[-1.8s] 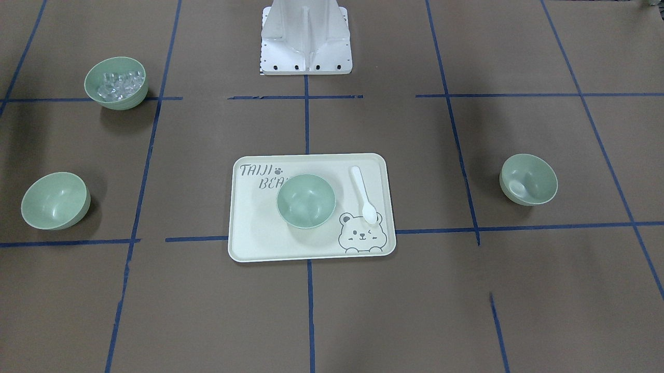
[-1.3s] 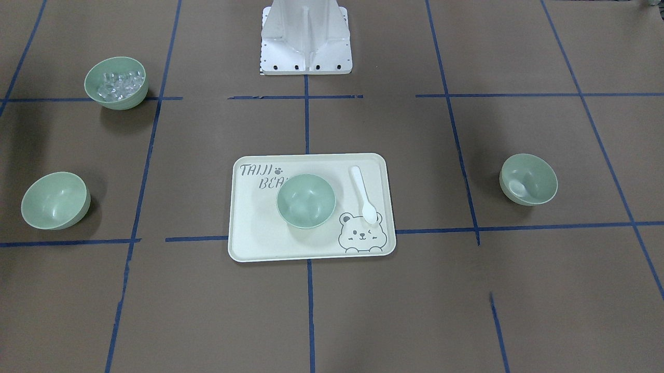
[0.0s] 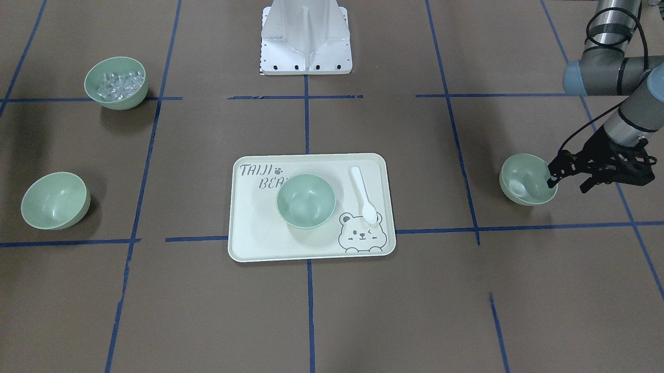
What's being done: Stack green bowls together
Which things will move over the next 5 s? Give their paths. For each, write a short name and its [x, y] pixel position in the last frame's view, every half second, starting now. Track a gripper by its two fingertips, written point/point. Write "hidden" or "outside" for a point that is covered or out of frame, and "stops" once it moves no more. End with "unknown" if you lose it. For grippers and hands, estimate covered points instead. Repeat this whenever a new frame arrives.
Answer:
green bowl: [528, 179] [511, 184] [494, 190] [467, 194] [397, 193] [327, 193] [304, 195] stops
robot's left gripper: [582, 192]/[550, 186] [564, 191]/[548, 188] [546, 187]/[545, 187] [493, 199]/[491, 199] [372, 193]/[370, 193] [332, 189]/[330, 189] [334, 191]/[332, 191] [339, 191]/[332, 192] [414, 202]/[376, 199] [655, 210]/[605, 196] outside

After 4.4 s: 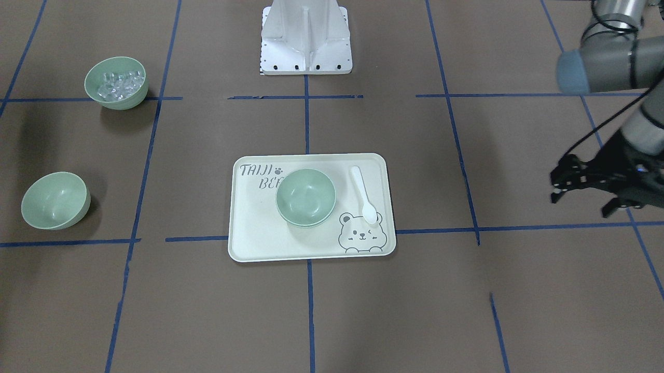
green bowl: [55, 201] [55, 201] [55, 201] [59, 200] [80, 204] [129, 204] [269, 189] [292, 189] [306, 190] stops
robot's left gripper: [591, 214]/[544, 201] outside outside outside outside outside outside stops
robot's right gripper: outside outside [41, 203]/[2, 211] [49, 204]/[30, 208] [56, 208]/[54, 208] [110, 211]/[108, 212] [245, 193]/[243, 193] [284, 190]/[282, 190] [277, 193]/[275, 193] [284, 194]/[256, 196] [177, 206]/[130, 215]

